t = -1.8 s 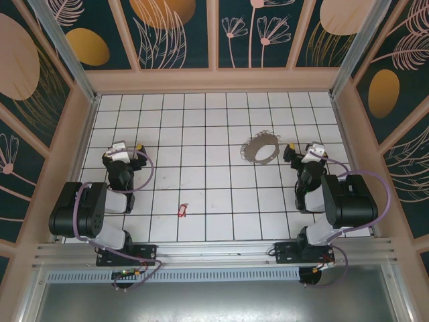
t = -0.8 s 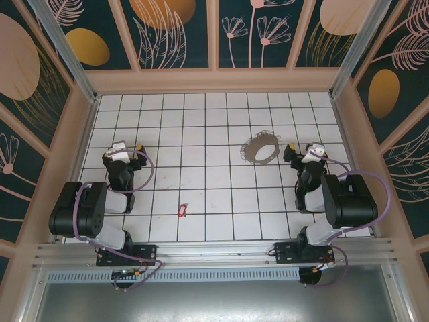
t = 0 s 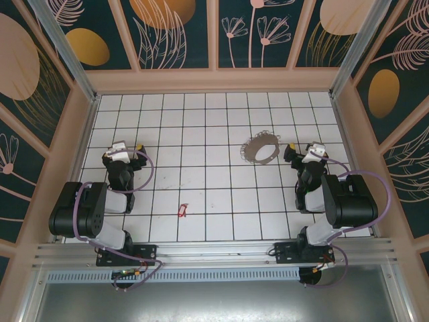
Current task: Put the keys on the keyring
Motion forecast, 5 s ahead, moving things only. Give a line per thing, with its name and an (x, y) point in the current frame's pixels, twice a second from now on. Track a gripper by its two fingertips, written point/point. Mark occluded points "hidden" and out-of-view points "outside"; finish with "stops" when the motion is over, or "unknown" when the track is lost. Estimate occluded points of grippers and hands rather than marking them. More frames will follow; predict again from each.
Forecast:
robot's left gripper: (113, 150)/(137, 145) (113, 150)/(137, 145) (112, 140)/(137, 135) (132, 135)/(152, 131) (144, 159)/(160, 154) (146, 166)/(160, 160) stops
robot's right gripper: (294, 144)/(317, 149) (295, 144)/(317, 149) (292, 149)/(315, 153) (279, 122)/(304, 127) (213, 185)/(227, 169) (200, 201)/(205, 189) (187, 202)/(189, 193) (186, 206)/(187, 199) stops

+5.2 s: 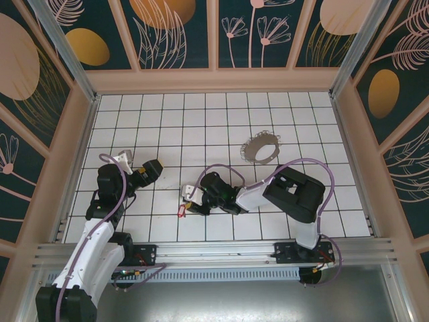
key with red tag: (182, 210) (182, 210) (182, 209) (195, 206) (207, 203) (217, 200) (217, 200) (217, 200) (217, 200) (214, 197) (212, 195)
robot's left gripper: (145, 169)/(160, 162) (144, 169)/(159, 162) (144, 169)/(159, 162) (150, 153)/(165, 154) (191, 155)/(201, 173) (211, 185)/(216, 203) (214, 189)/(216, 199) (215, 193)/(216, 199) (216, 195)/(217, 199) (215, 195)/(215, 195) (210, 192)/(210, 192)
robot's right gripper: (187, 205)/(187, 202) (187, 206)/(187, 204) (187, 204)/(187, 204) (198, 195)/(198, 195) (214, 186)/(214, 186) (218, 197)/(218, 197) (221, 197)/(221, 197) (220, 198)/(220, 198) (219, 198)/(219, 198) (219, 201)/(220, 188) (236, 156)/(247, 147)

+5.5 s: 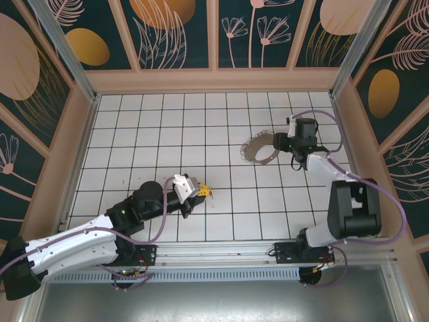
large metal keyring with small rings: (260, 148) (260, 148) (260, 148) (260, 148) (258, 139) (240, 144) (225, 175) (223, 201) (204, 191) (209, 193) (215, 195)
robot's left gripper: (209, 190)/(209, 190) (211, 192)/(211, 192) (212, 192)/(212, 192) (212, 193)/(212, 193) (212, 193)/(212, 193) (210, 191)/(210, 191) (198, 185)/(198, 185) (203, 185)/(203, 185) (207, 186)/(207, 186) stops
robot's right gripper: (277, 138)/(288, 138) (277, 142)/(287, 142) (278, 146)/(285, 146) (278, 145)/(282, 144) (276, 145)/(276, 145) (244, 149)/(244, 149) (221, 167)/(221, 167) (215, 182)/(215, 182) stops

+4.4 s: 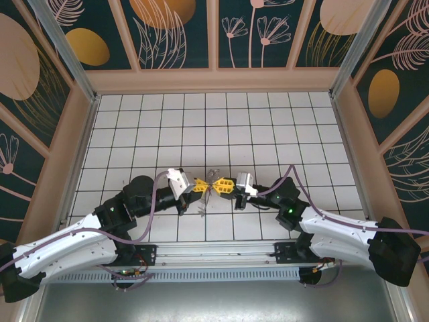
key with red tag: (210, 188) (210, 188) (209, 187) (207, 198) (204, 211) (202, 224) (197, 231) stops
large metal keyring with small rings: (208, 193) (214, 195) (219, 197) (218, 198) (217, 197) (215, 197) (221, 202) (217, 206) stops
robot's left gripper: (207, 185)/(207, 185) (207, 184)/(207, 184) (207, 183)/(207, 183) (207, 182)/(207, 182) (208, 182)/(208, 182) (204, 178)/(204, 178) (205, 183)/(209, 192) (213, 193)/(214, 201) (213, 194)/(214, 200) (216, 196)/(216, 198) (214, 196)/(214, 196)
robot's right gripper: (214, 185)/(214, 185) (213, 185)/(213, 185) (213, 185)/(213, 185) (214, 186)/(214, 186) (213, 188)/(213, 188) (215, 186)/(215, 186) (219, 188)/(219, 188) (219, 197)/(219, 197) (218, 197)/(218, 197) (218, 198)/(218, 198) (220, 198)/(221, 190)

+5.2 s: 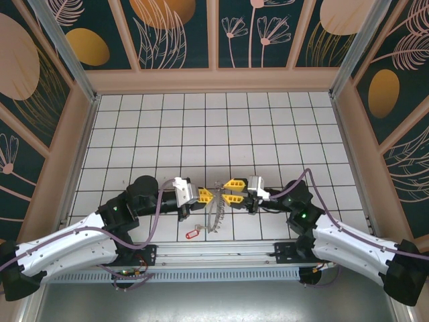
large metal keyring with small rings: (217, 207) (218, 207) (217, 207) (218, 208) (218, 207) (214, 208) (211, 209) (210, 206) (210, 204) (188, 176) (175, 175)
robot's left gripper: (213, 196)/(213, 196) (213, 195)/(213, 195) (213, 195)/(213, 195) (213, 195)/(213, 195) (211, 193)/(212, 197) (211, 193)/(212, 202) (214, 195)/(215, 202) (215, 197)/(215, 200) (211, 192)/(211, 193) (186, 163)/(186, 163) (171, 165)/(171, 165)
robot's right gripper: (223, 195)/(224, 187) (221, 197)/(221, 191) (217, 196)/(218, 192) (216, 195)/(216, 195) (218, 197)/(218, 197) (219, 197)/(219, 197) (219, 199)/(219, 199) (219, 199)/(219, 199) (219, 204)/(220, 184) (221, 197)/(231, 180) (205, 218)/(213, 207)

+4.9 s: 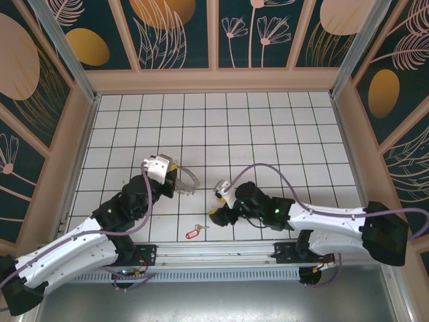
key with red tag: (196, 231) (196, 231) (196, 231) (196, 231) (195, 232) (195, 232) (195, 232) (195, 232) (195, 230) (200, 218) (211, 193)
large metal keyring with small rings: (178, 175) (164, 175) (165, 178) (165, 178) (164, 179) (163, 180) (164, 180) (165, 178) (166, 179) (170, 179) (180, 177)
robot's left gripper: (174, 164)/(174, 164) (161, 167)/(161, 167) (158, 168)/(158, 168) (158, 168)/(158, 168) (158, 168)/(158, 168) (158, 168)/(158, 168) (158, 169)/(158, 169) (159, 169)/(159, 169) (159, 169)/(159, 169) (164, 167)/(164, 167) (189, 173)/(189, 173)
robot's right gripper: (210, 213)/(218, 201) (197, 223)/(205, 217) (196, 229)/(202, 225) (197, 230)/(202, 226) (197, 230)/(202, 227) (197, 229)/(201, 227) (197, 229)/(200, 227) (196, 229)/(199, 227) (197, 228)/(197, 228) (200, 215)/(200, 215) (215, 181)/(215, 181)

